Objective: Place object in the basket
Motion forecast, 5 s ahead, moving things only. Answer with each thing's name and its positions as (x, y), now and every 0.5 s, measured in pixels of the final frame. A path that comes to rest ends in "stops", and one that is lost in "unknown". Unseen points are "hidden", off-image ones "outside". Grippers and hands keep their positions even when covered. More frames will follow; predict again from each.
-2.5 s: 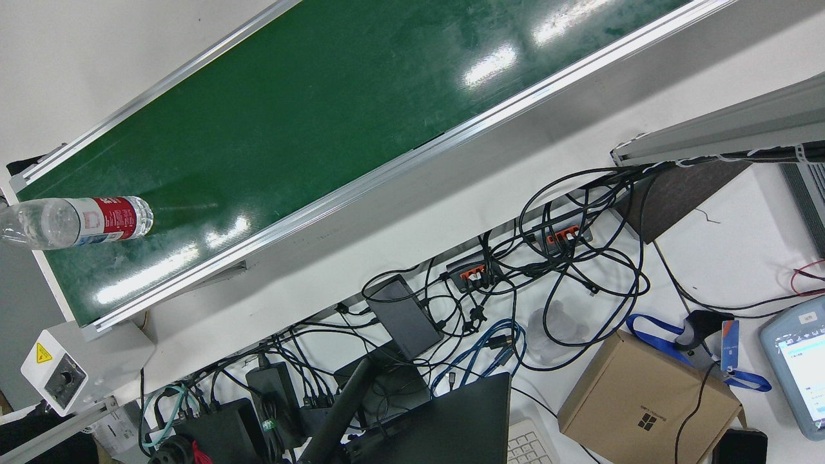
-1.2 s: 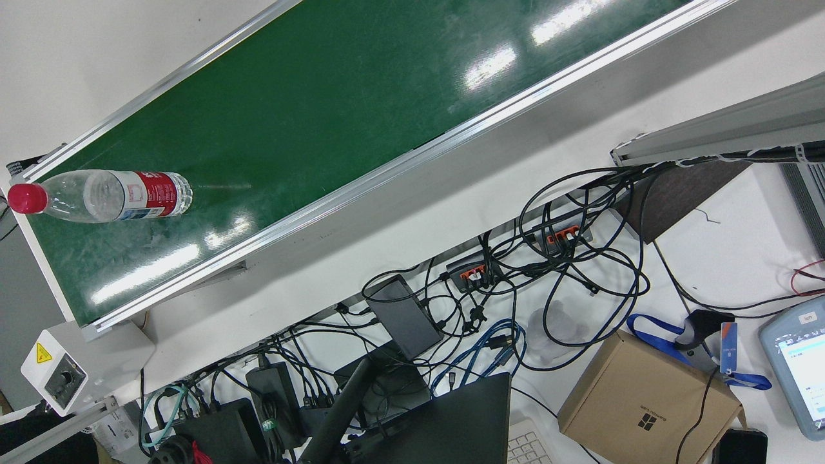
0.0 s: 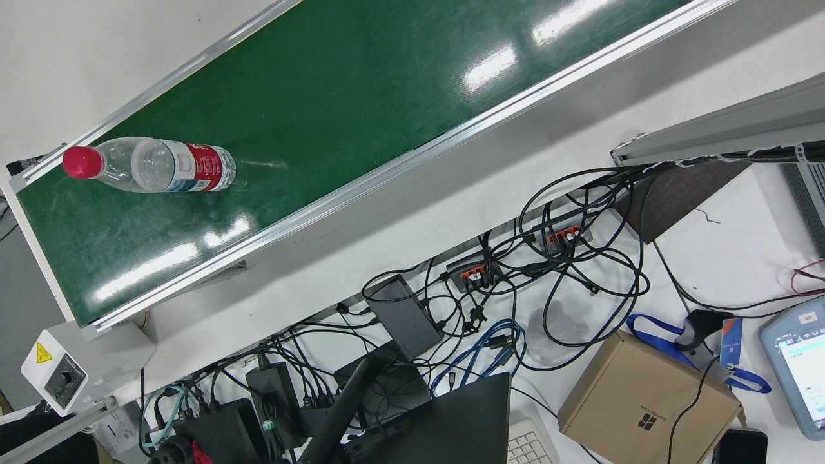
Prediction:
clear water bottle with red cap: (155, 166) (175, 153) (196, 140) (217, 127) (239, 114) (262, 100) (286, 85) (311, 69) (337, 53) (364, 37) (392, 21)

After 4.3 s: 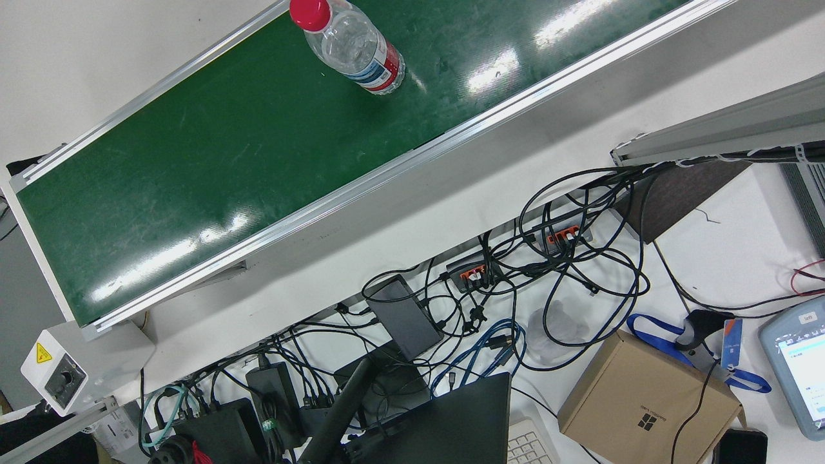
clear water bottle with red cap: (352, 44) (380, 28) (408, 12) (436, 4) (464, 0) (483, 0) hidden hidden hidden hidden hidden

